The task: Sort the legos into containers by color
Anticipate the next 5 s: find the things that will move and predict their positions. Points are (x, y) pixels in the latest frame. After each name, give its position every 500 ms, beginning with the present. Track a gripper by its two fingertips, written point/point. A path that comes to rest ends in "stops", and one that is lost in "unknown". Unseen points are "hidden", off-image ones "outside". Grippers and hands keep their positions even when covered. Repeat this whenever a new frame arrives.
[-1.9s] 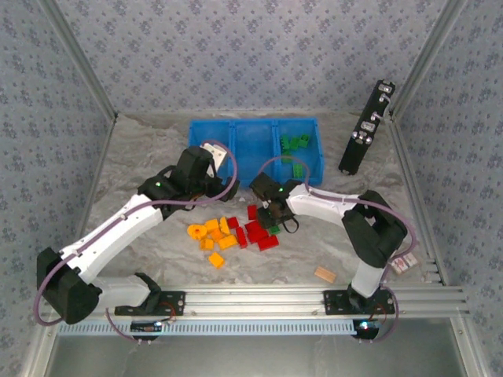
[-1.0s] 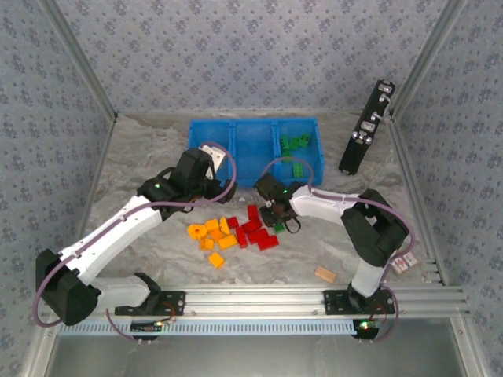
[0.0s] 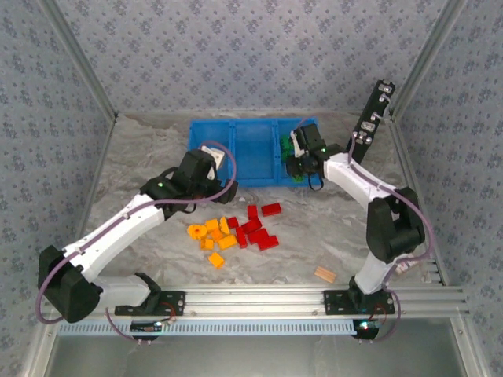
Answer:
red lego brick: (252, 212) (252, 212) hidden (252, 212) (253, 214) (254, 214) (252, 204) (255, 180) (255, 172) (255, 171) hidden
robot's left gripper: (203, 175)/(231, 185) (208, 197)/(235, 199) (228, 211)/(251, 212) (242, 202)/(260, 203) (249, 208)/(262, 208) (251, 210)/(259, 210) (247, 205)/(255, 206) (249, 166)/(258, 166) (252, 160)/(259, 160) (249, 166)/(262, 167) (253, 148)/(268, 154)
robot's right gripper: (291, 167)/(298, 166) (290, 161)/(298, 160) (287, 158)/(300, 156) (285, 149)/(299, 146) (279, 165)/(294, 159) (284, 168)/(299, 163) (297, 162)/(314, 156) (306, 185)/(323, 180) (316, 199)/(335, 196) (321, 202)/(342, 199) (320, 198)/(342, 195)

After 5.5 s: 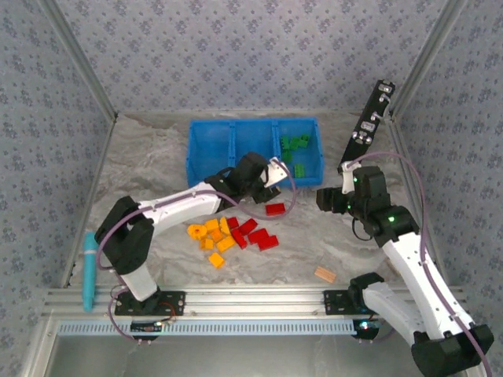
red lego brick: (275, 209) (275, 209) (275, 209) (275, 209) (276, 209) (275, 199) (272, 182) (269, 164) (260, 150) (258, 156) (257, 157)
robot's left gripper: (266, 171)/(275, 186) (272, 187)/(280, 204) (271, 198)/(279, 214) (276, 199)/(283, 214) (275, 204)/(282, 218) (275, 208)/(281, 218) (273, 210)/(278, 216) (268, 171)/(274, 177) (253, 151)/(260, 155) (252, 148)/(260, 151) (252, 151)/(262, 154)
robot's right gripper: (321, 193)/(343, 191) (321, 184)/(344, 182) (322, 181)/(345, 180) (323, 179)/(346, 178) (326, 179)/(349, 179) (324, 177)/(347, 177) (323, 177)/(346, 177) (322, 187)/(343, 189) (307, 197)/(328, 198) (295, 196)/(316, 195) (285, 201)/(306, 198)

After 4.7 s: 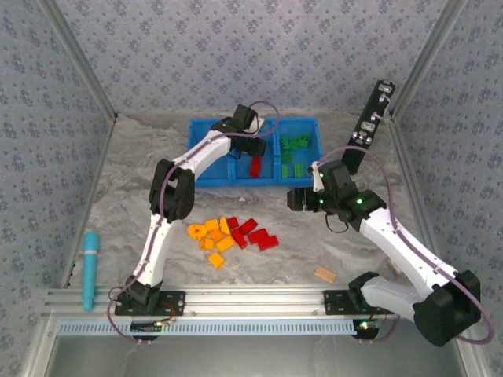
red lego brick: (268, 243) (268, 243) (268, 243) hidden hidden hidden hidden (267, 249) (264, 226) (262, 203) hidden
robot's left gripper: (251, 148)/(261, 151) (250, 148)/(261, 152) (223, 136)/(238, 142) (164, 158)/(187, 166) (154, 172)/(183, 182) (153, 170)/(183, 181) stops
robot's right gripper: (291, 198)/(312, 197) (276, 210)/(296, 204) (262, 248)/(275, 225) (275, 271)/(274, 241) (274, 259)/(273, 230) (272, 256)/(270, 231) (271, 256)/(270, 239) (272, 253)/(271, 243) (270, 242)/(269, 233) (254, 190)/(255, 182) (248, 169)/(251, 163)

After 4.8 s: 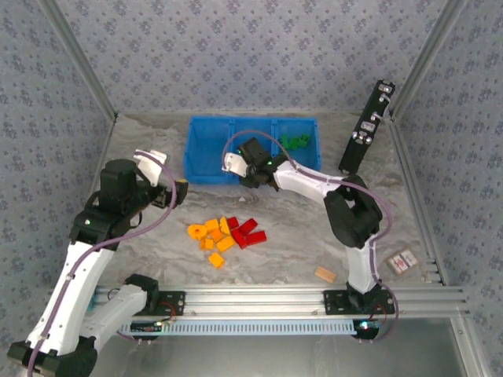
blue three-compartment bin: (253, 151) (252, 150) (253, 151) (257, 159) (262, 167) stops
red lego brick: hidden (251, 170) hidden hidden hidden (262, 187) hidden hidden (262, 187) stops
red lego brick: hidden hidden (244, 164) (244, 170) (247, 178) stops
robot's left gripper: (151, 169)/(182, 181) (150, 169)/(182, 181) (152, 170)/(183, 181) (156, 171)/(186, 182) (161, 170)/(190, 180) (159, 181)/(189, 188) (183, 226)/(210, 233) (191, 247)/(217, 251) (200, 256)/(224, 257) (206, 262)/(226, 262) (209, 263)/(222, 263)
robot's right gripper: (246, 175)/(248, 168) (253, 163)/(257, 155) (252, 167)/(259, 152) (260, 177)/(268, 161) (255, 191)/(264, 164) (249, 156)/(272, 130) (246, 171)/(262, 144) (257, 201)/(271, 178) (266, 204)/(282, 180) (269, 203)/(286, 179) (269, 202)/(286, 179)

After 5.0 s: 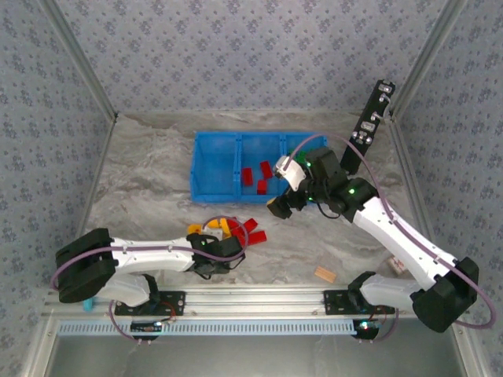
red lego brick: (256, 237) (256, 237) (256, 237) (256, 237) (256, 245) (258, 227) hidden hidden hidden hidden hidden
orange square lego brick: hidden (182, 216) hidden hidden (223, 169) (224, 175) stops
robot's left gripper: (209, 263)/(222, 263) (204, 233)/(217, 231) (196, 173)/(208, 171) (211, 162)/(222, 162) (212, 158)/(228, 158) (203, 152)/(223, 153) (175, 213)/(197, 212) (177, 245)/(198, 238) (183, 236)/(201, 224) (190, 237)/(203, 223) (192, 235)/(201, 226)
robot's right gripper: (269, 202)/(286, 179) (269, 214)/(285, 191) (261, 250)/(263, 221) (259, 252)/(258, 227) (259, 252)/(257, 239) (261, 237)/(260, 229) (257, 181)/(259, 173) (256, 181)/(260, 163) (259, 182)/(264, 162) (262, 182)/(268, 161) (263, 182)/(269, 161)

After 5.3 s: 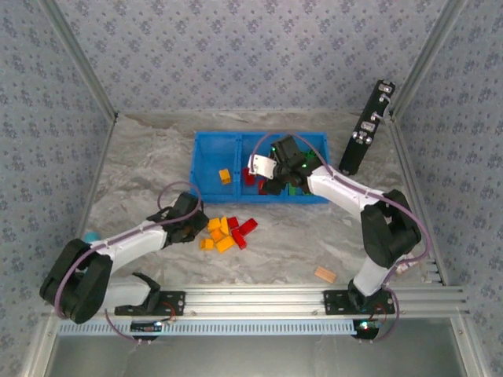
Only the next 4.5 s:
red lego brick: (239, 238) (239, 238) hidden hidden hidden hidden (234, 232) hidden (252, 179) (251, 186)
orange round lego piece: hidden hidden (207, 163) (216, 158) (221, 159) (227, 160) stops
robot's left gripper: (194, 229)/(202, 221) (192, 195)/(202, 189) (205, 178)/(215, 174) (215, 170)/(223, 167) (219, 168)/(228, 165) (217, 170)/(231, 165) (210, 153)/(227, 149) (192, 204)/(210, 203) (194, 248)/(211, 245) (194, 249)/(210, 245)
robot's right gripper: (264, 184)/(270, 162) (264, 204)/(268, 180) (232, 231)/(243, 209) (231, 240)/(248, 228) (233, 241)/(248, 233) (239, 239)/(247, 235) (242, 238)/(247, 235) (260, 194)/(265, 192) (257, 176)/(267, 171) (256, 171)/(268, 165)

